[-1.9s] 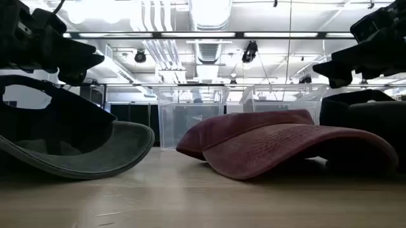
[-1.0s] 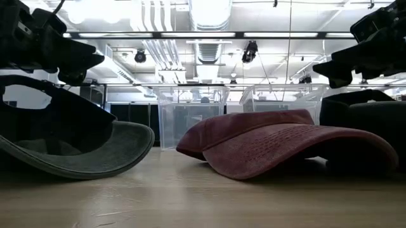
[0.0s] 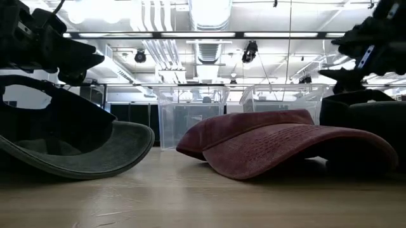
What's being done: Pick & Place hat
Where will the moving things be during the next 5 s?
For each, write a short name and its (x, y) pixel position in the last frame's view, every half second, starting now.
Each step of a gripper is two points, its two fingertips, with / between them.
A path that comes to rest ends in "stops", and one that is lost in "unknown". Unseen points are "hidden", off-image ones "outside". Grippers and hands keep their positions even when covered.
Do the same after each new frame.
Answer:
black visor: (373, 130) (373, 130) (373, 130) (373, 128) (374, 126) (374, 124) (328, 13) (289, 51) (278, 95) (279, 100) (280, 101)
maroon visor: (283, 144) (283, 144) (283, 144) (282, 144) (280, 144) (279, 144) (262, 142) stops
robot's left gripper: (100, 63)/(94, 57) (101, 60)/(95, 53) (101, 60)/(94, 53) (101, 60)/(94, 53) (101, 60)/(94, 53) (101, 60)/(94, 53) (101, 60)/(94, 53) (101, 60)/(94, 53) (101, 60)/(94, 53) (101, 60)/(94, 53) (101, 50)/(96, 37)
robot's right gripper: (332, 44)/(321, 71) outside/(346, 5) outside outside outside outside (337, 0)/(337, 0) (309, 50)/(309, 50) (295, 86)/(295, 86) (287, 85)/(296, 86) (263, 23)/(270, 32)

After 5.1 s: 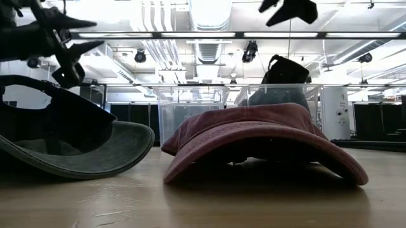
black visor: (280, 101) (280, 101) (280, 101) (280, 101) (280, 101) (280, 101) (280, 101) (280, 101) (282, 104) (286, 111) (288, 115)
dark gray visor: (66, 131) (66, 131) (66, 131) (39, 137) (38, 137) (38, 136) (82, 106) (178, 51) (247, 56) (274, 93) (290, 115)
maroon visor: (262, 142) (262, 142) (262, 142) (262, 142) (261, 142) (249, 139) (245, 142) stops
clear plastic bin: (278, 117) (278, 117) (278, 117) (278, 117) (278, 117) (278, 117) (278, 117) (278, 117) (280, 117) (285, 117) (287, 117)
robot's left gripper: (101, 43)/(96, 29) (97, 33)/(92, 17) (66, 50)/(62, 31) (61, 72)/(61, 54) (62, 83)/(62, 66) (65, 87)/(65, 70) (84, 27)/(79, 10) outside outside outside outside
robot's right gripper: (259, 13)/(265, 25) (209, 44)/(221, 60) (149, 115)/(166, 125) (114, 119)/(134, 130) (89, 119)/(111, 138) (87, 136)/(96, 143) (131, 107)/(132, 107) (231, 13)/(231, 13) (272, 47)/(272, 47) (296, 78)/(296, 78) (286, 84)/(294, 82)

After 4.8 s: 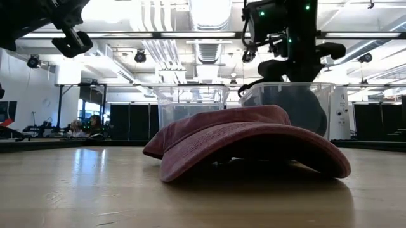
maroon visor: (245, 142) (245, 142) (245, 142) (245, 142) (235, 142) (226, 142) (217, 135) (223, 120) (234, 69) (216, 30) (211, 67)
robot's left gripper: outside (98, 2)/outside (108, 19)/(102, 3) (115, 72)/(114, 57) (150, 79)/(148, 67) (187, 107)/(187, 100) (173, 137)/(171, 126) (207, 89)/(207, 74) outside outside outside
robot's right gripper: (297, 95)/(301, 94) (268, 49)/(279, 49) (303, 9)/(315, 26) (394, 43)/outside (300, 140)/(349, 179) (262, 121)/(295, 152) (247, 119)/(271, 142) (233, 87)/(249, 104) (249, 14)/(249, 14) (222, 13)/(222, 13) (201, 69)/(205, 72)

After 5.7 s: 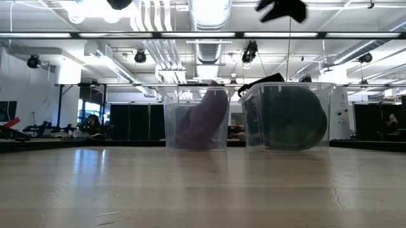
robot's left gripper: outside (122, 7)/outside (96, 25)/(90, 13) (98, 56)/(94, 45) (98, 56)/(93, 45) (98, 54)/(93, 43) (98, 53)/(93, 43) (98, 53)/(93, 42) (98, 54)/(93, 43) (99, 55)/(95, 44) (101, 59)/(97, 50)
robot's right gripper: (254, 10)/(257, 20) (314, 23)/(317, 37) outside/(308, 6) (323, 13)/(314, 29) (327, 72)/(320, 83) (330, 38)/(322, 52) (315, 52)/(312, 63) (313, 58)/(311, 69) (324, 57)/(316, 63) stops

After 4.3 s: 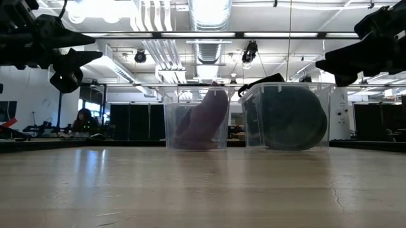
robot's left gripper: (98, 54)/(93, 43) (101, 57)/(98, 47) (102, 58)/(98, 53) (101, 56)/(95, 52) (98, 58)/(92, 52) stops

